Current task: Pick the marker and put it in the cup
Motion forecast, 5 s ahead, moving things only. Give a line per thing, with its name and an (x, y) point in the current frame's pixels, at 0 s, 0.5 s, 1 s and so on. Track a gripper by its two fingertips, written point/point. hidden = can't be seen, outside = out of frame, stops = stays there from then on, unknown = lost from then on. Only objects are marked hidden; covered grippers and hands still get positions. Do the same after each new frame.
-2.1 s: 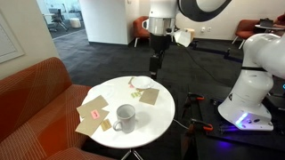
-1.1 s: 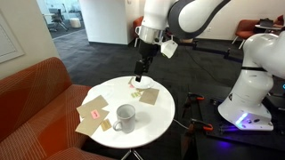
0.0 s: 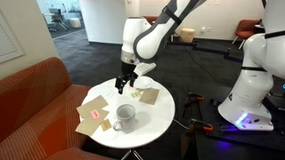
white marker with black cap: (127, 116) (127, 116) (127, 116) (127, 116) (127, 116) (127, 116) (127, 115) (126, 107) (126, 93) (133, 83) (141, 72)
gripper: (131, 86)/(121, 93) (124, 91)/(114, 98) (123, 98)/(113, 106) (125, 103)/(114, 111) (124, 106)/(114, 114) (122, 109)/(117, 113) (121, 110)/(118, 112) (119, 101)/(117, 103) (118, 87)/(116, 89) (122, 76)/(120, 78) (132, 66)/(130, 68)

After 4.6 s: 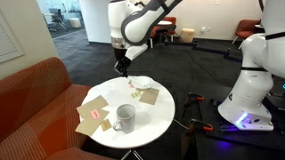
white marker with black cap: (134, 80) (143, 70) (144, 71) (135, 72) (127, 74) (120, 76) (117, 78) (121, 84) (125, 87) (125, 88) (124, 91)
gripper: (124, 74)/(122, 76) (133, 64)/(131, 66) (133, 66)/(131, 68) (124, 66)/(122, 68) (114, 69)/(114, 70) (106, 70)/(107, 71) (104, 69)/(106, 71) (114, 76)/(117, 77) (118, 78)/(122, 79) (119, 78)/(123, 79) (121, 81)/(126, 82)

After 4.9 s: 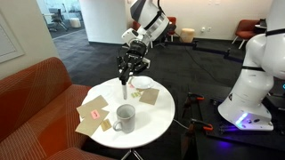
white marker with black cap: (124, 91) (120, 94) (117, 96) (119, 98) (121, 102) (123, 106) (126, 112) (127, 121) stops
gripper: (121, 80)/(125, 81) (117, 83)/(122, 84) (114, 84)/(119, 86) (116, 86)/(120, 88) (117, 91)/(122, 92) (119, 95)/(123, 96) (122, 100)/(126, 101) (119, 100)/(133, 103) (115, 95)/(134, 99) (109, 81)/(130, 86) (106, 66)/(129, 72)

